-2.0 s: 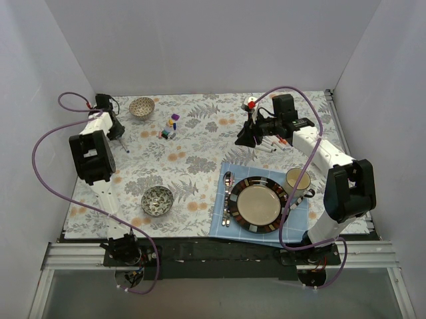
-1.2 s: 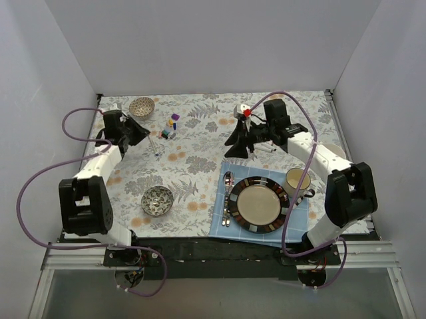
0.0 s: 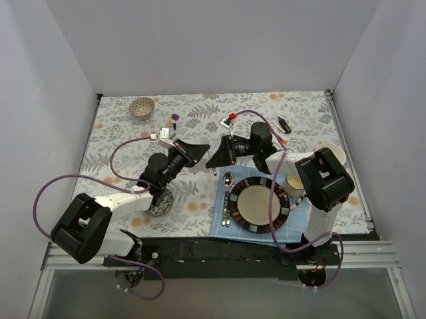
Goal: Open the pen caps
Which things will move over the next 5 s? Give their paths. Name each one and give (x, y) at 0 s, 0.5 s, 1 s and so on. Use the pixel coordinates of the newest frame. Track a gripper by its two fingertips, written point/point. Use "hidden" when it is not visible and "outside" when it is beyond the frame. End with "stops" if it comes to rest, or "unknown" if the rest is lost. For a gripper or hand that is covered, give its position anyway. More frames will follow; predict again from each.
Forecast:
white pen body: (212, 162) (212, 162) (211, 161) (208, 152) (202, 134) (200, 131) (200, 136) (202, 169) (211, 159) stops
light blue pen cap: (208, 150) (208, 150) (207, 149) (204, 139) (198, 122) (196, 119) (194, 124) (192, 158) (203, 148) stops
robot's left gripper: (207, 145)/(208, 145) (206, 147)/(212, 145) (207, 142)/(212, 140) (205, 138)/(207, 137) (194, 115)/(196, 114) (192, 109)/(195, 109) (182, 95)/(185, 95) (101, 47)/(116, 39) (176, 133)/(183, 126) (196, 145)/(202, 141) (203, 145)/(209, 141)
robot's right gripper: (205, 165)/(205, 165) (206, 166)/(206, 166) (205, 166)/(205, 166) (204, 163)/(204, 163) (196, 141)/(196, 141) (194, 137)/(194, 137) (193, 140)/(194, 140) (197, 176)/(197, 176) (207, 165)/(207, 164) stops

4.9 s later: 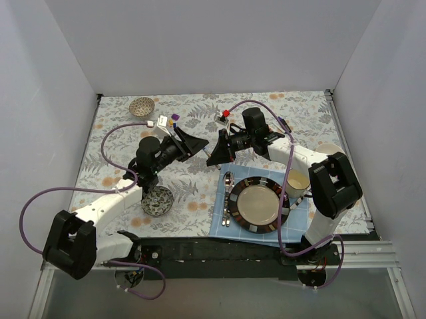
white pen body: (212, 158) (211, 159) (209, 150) (207, 159) (210, 160) (212, 159) (213, 159) (214, 159) (216, 159) (217, 159) (211, 156)
light blue pen cap: (204, 148) (204, 148) (202, 139) (198, 147) (202, 148) (204, 148) (205, 149) (206, 149) hidden hidden hidden
robot's left gripper: (202, 145)/(208, 141) (205, 141)/(209, 139) (205, 139)/(207, 138) (130, 50)/(131, 50) (167, 115)/(174, 108) (201, 141)/(210, 137) (208, 145)/(211, 143) (209, 144)/(211, 143) (211, 144)/(213, 143) (215, 144)/(216, 144) (199, 126)/(201, 126)
robot's right gripper: (206, 163)/(206, 162) (206, 163)/(206, 163) (206, 163)/(206, 163) (203, 167)/(203, 166) (207, 166)/(207, 165) (208, 165)/(208, 165) (208, 165)/(208, 165) (208, 163)/(208, 163) (209, 169)/(208, 160) (211, 162)/(211, 161) (199, 148)/(199, 148)

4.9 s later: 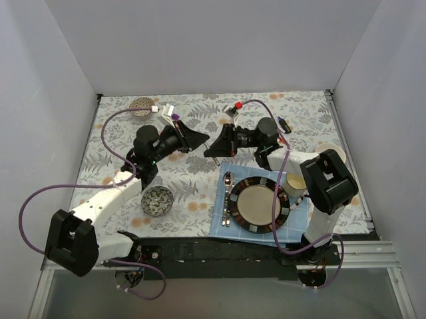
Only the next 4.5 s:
white pen body: (212, 154) (209, 166) (215, 157) (230, 146) (249, 147) (260, 147) stops
robot's left gripper: (204, 133)/(206, 133) (127, 72)/(129, 71) (136, 91)/(138, 90) (166, 151)/(167, 149) (157, 149)/(166, 140) (138, 131)/(155, 121) (137, 146)/(155, 137) (145, 148)/(161, 138) (139, 128)/(157, 123) (139, 126)/(157, 121)
robot's right gripper: (205, 154)/(205, 154) (201, 169)/(201, 169) (206, 167)/(206, 167) (227, 145)/(227, 145) (244, 146)/(245, 146) (260, 139)/(261, 139) (261, 146)/(265, 141) (267, 132)/(276, 122) (298, 116)/(323, 105) (313, 114)/(343, 109)

